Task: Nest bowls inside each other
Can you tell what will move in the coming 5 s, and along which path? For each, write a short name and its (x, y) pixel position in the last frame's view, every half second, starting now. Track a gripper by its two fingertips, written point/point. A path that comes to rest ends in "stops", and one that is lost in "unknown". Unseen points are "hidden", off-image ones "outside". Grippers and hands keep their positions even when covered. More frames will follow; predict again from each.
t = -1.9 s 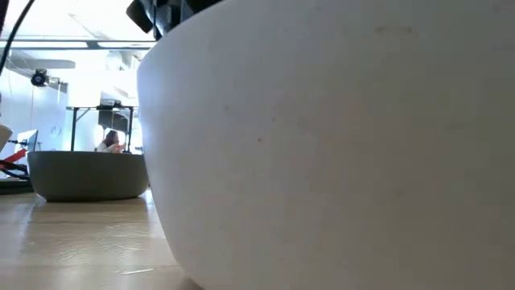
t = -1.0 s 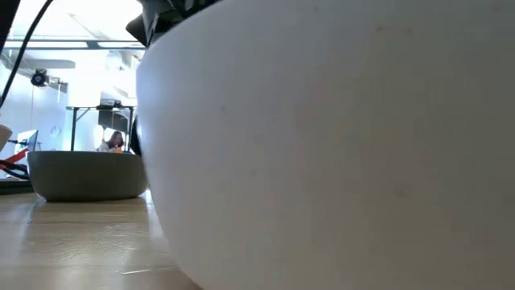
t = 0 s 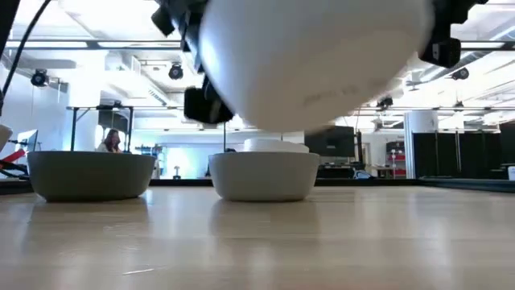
white bowl: (315, 46) (271, 76) (266, 91) (262, 107) (275, 122) (280, 133) (278, 148) stops
robot's left gripper: (261, 102)/(261, 102) (240, 94)/(240, 94) (227, 122)/(227, 122) (240, 111)/(240, 111) (252, 123)/(252, 123) (258, 133)/(258, 133) (255, 144)/(255, 144) (252, 136)/(261, 133) (246, 102)/(255, 96) (212, 87)/(220, 75) (128, 57)/(134, 29)
robot's right gripper: (385, 65)/(385, 65) (374, 63)/(374, 63) (361, 52)/(361, 52) (359, 57)/(359, 57) (352, 69)/(352, 69) (349, 69)/(349, 69) (349, 69)/(349, 69) (349, 69)/(349, 69) (348, 67)/(348, 67) (342, 58)/(342, 58) (342, 57)/(342, 57)

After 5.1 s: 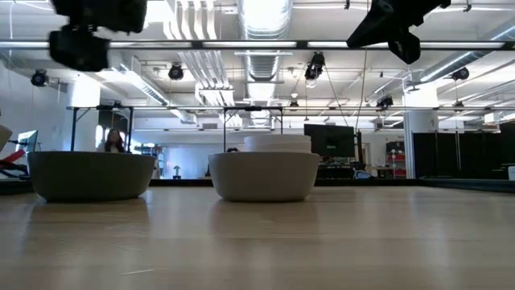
dark green bowl: (91, 176) (91, 176) (91, 176) (91, 176) (147, 145) (202, 115) (251, 95) (270, 121) (277, 131) (279, 135) (279, 136)
robot's left gripper: (105, 61)/(111, 31) (47, 113)/(49, 92) (86, 137)/(94, 128) (82, 167)/(88, 165) (115, 142)/(115, 142) (202, 68)/(202, 68) (261, 86)/(261, 86) (268, 116)/(268, 116) (273, 128)/(273, 128) (274, 124)/(273, 124) (282, 102)/(284, 101)
robot's right gripper: (342, 58)/(342, 58) (343, 58)/(343, 58) (347, 63)/(347, 63) (347, 63)/(347, 63) (347, 63)/(347, 63) (346, 63)/(346, 63) (345, 62)/(345, 62) (375, 75)/(375, 75) (376, 75)/(376, 75) (375, 74)/(375, 74) (367, 71)/(367, 71)

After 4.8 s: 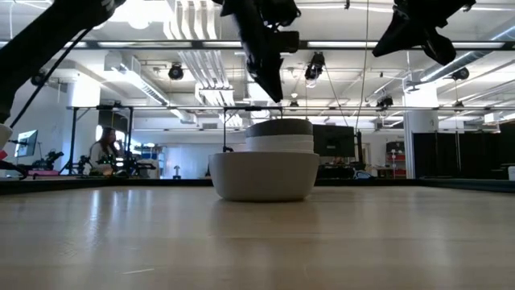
light grey bowl: (264, 176) (264, 176) (264, 176) (264, 176) (264, 176) (264, 176) (263, 176) (258, 149) (276, 64) (278, 78) (282, 114)
robot's left gripper: (276, 100)/(277, 98) (288, 104)/(288, 104) (285, 122)/(285, 122) (271, 85)/(271, 85) (225, 91)/(225, 90) (211, 145)/(224, 130) (209, 173)/(226, 156) (211, 179)/(215, 175) (254, 104)/(254, 104) (259, 97)/(259, 97) (259, 126)/(259, 126)

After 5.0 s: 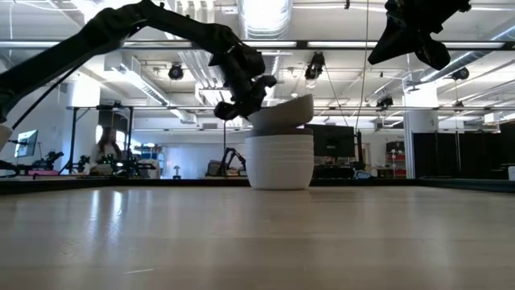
light grey bowl: (282, 114) (280, 124) (278, 134) stops
beige bowl: (0, 140) (0, 140) (0, 140) (0, 140) (0, 140) (0, 140) (0, 140) (0, 140) (17, 128) (35, 117) (52, 105)
robot's left gripper: (259, 126)/(259, 126) (255, 133)/(257, 132) (254, 117)/(264, 110) (262, 112)/(262, 112) (259, 126)/(259, 126) (251, 86)/(251, 86) (164, 56)/(164, 56) (26, 68)/(26, 68) outside outside (70, 156)/(70, 155)
robot's right gripper: (364, 75)/(364, 75) (364, 75)/(364, 75) (363, 73)/(363, 73) (361, 71)/(361, 71) (360, 70)/(360, 70) (360, 70)/(360, 70) (358, 65)/(358, 65) (351, 52)/(351, 52) stops

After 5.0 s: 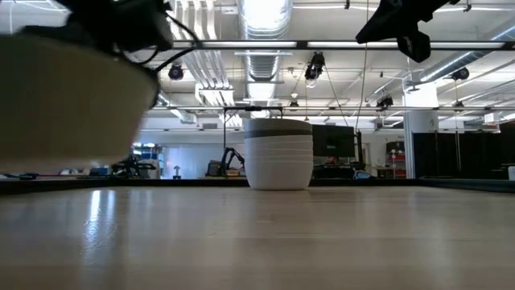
beige bowl: (52, 105) (128, 105) (205, 106) (281, 106) (278, 111) (275, 116) (274, 119) (274, 120) (275, 122) stops
robot's left gripper: (70, 156)/(70, 155) (242, 80)/(242, 80) (272, 88)/(272, 88) (263, 119)/(263, 119) (255, 130)/(257, 128) (257, 114)/(266, 107) (254, 99)/(263, 94) (273, 87)/(273, 87) (267, 125)/(267, 125) (289, 91)/(289, 91) (311, 94)/(311, 94)
robot's right gripper: (351, 54)/(351, 54) (351, 54)/(351, 54) (351, 54)/(351, 54) (351, 54)/(351, 54) (351, 54)/(351, 54) (351, 54)/(351, 54) (351, 53)/(351, 53) (346, 63)/(346, 63) (339, 66)/(339, 66) (338, 62)/(338, 62) (345, 45)/(345, 45)

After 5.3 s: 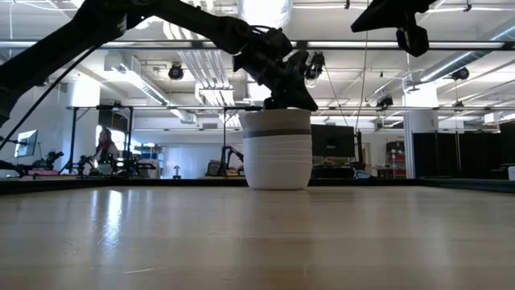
robot's left gripper: (313, 107)/(313, 107) (312, 100)/(312, 100) (302, 114)/(302, 114) (289, 61)/(289, 61) (244, 46)/(244, 46) (200, 62)/(200, 62) (178, 22)/(178, 22) (164, 39)/(164, 39) (176, 44)/(176, 44) (182, 42)/(182, 42) (186, 37)/(186, 37)
robot's right gripper: (347, 42)/(347, 42) (347, 42)/(347, 42) (347, 42)/(347, 42) (348, 43)/(348, 43) (347, 43)/(347, 43) (352, 45)/(353, 46) (402, 56)/(403, 77) outside/(495, 109) outside outside outside

